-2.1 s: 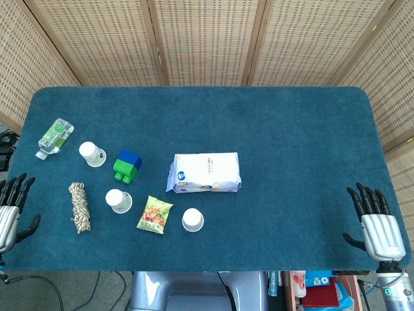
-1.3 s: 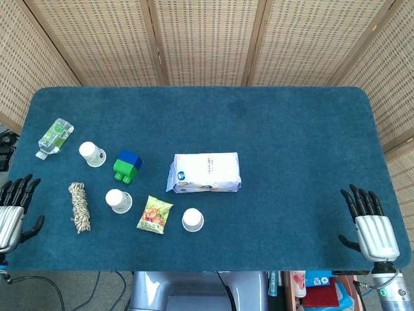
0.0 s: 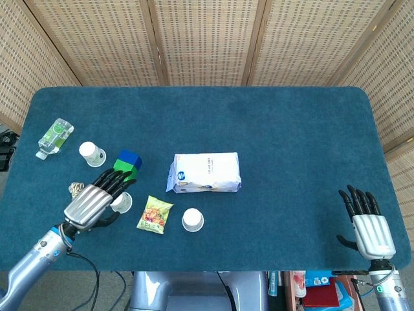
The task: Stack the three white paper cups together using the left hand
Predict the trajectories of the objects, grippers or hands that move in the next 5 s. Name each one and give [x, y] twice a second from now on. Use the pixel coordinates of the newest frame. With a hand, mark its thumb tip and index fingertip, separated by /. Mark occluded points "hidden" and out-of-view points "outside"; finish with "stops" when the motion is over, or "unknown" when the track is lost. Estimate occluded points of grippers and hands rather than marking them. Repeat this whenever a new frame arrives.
white paper cup: [193, 220] [193, 220] [193, 220] [193, 220] [193, 220] [195, 219] [183, 203] [141, 186] [111, 192] [109, 197] [113, 198]
left robot hand: [118, 213]/[136, 180] [147, 220]/[169, 193] [164, 224]/[185, 202] [178, 224]/[198, 204] [184, 225]/[203, 206] [186, 224]/[202, 206] [172, 209]/[186, 190] [128, 195]/[142, 173] [98, 200]/[110, 178] [96, 205]/[109, 184] [99, 206]/[112, 181]
right robot hand: [337, 236]/[340, 190] [339, 234]/[343, 189] [340, 233]/[345, 188] [341, 232]/[347, 187] [341, 231]/[348, 187] [340, 231]/[347, 187] [340, 232]/[347, 186] [338, 232]/[344, 188] stops

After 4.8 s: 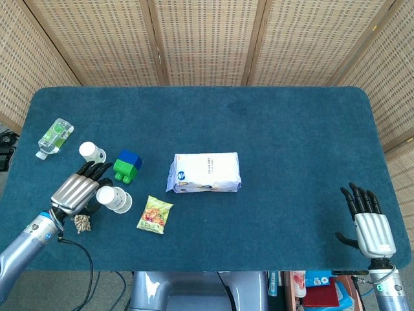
white paper cup: [92, 154] [92, 154] [92, 154] [92, 154] [92, 154] [92, 154] [92, 154] [92, 154] [93, 155] [101, 156] [105, 171]
left robot hand: [99, 205]/[111, 185] [99, 207]/[115, 173] [86, 187]/[98, 148] [67, 176]/[75, 132] [61, 174]/[66, 132] [72, 168]/[77, 128] [82, 165]/[86, 129] [86, 166]/[90, 138] [89, 164]/[91, 142] [97, 164]/[100, 143] [97, 181]/[105, 158]

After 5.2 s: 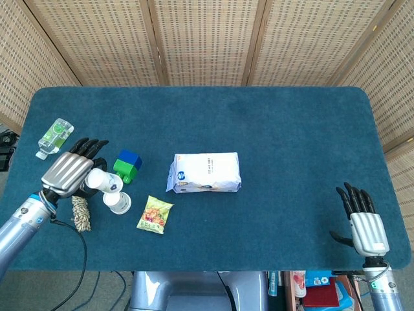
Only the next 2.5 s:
white paper cup: [104, 181] [102, 191] [105, 194] [107, 192] [106, 188] [113, 196]
left robot hand: [94, 191]/[104, 168] [91, 201]/[103, 178] [96, 204]/[107, 182] [97, 201]/[108, 179] [96, 197]/[108, 174] [97, 194]/[108, 166]

